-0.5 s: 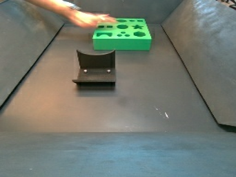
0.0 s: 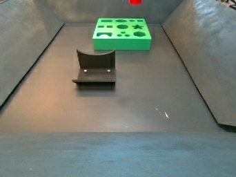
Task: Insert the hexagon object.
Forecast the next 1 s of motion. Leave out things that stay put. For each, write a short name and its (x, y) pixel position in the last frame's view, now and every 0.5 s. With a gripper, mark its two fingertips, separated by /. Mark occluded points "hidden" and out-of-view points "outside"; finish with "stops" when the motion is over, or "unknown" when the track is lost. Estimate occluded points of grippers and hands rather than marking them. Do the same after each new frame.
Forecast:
red hexagonal peg: (136, 1) (140, 7) (141, 13)
robot gripper: outside (133, 1)/(148, 1) (134, 8)/(149, 8)

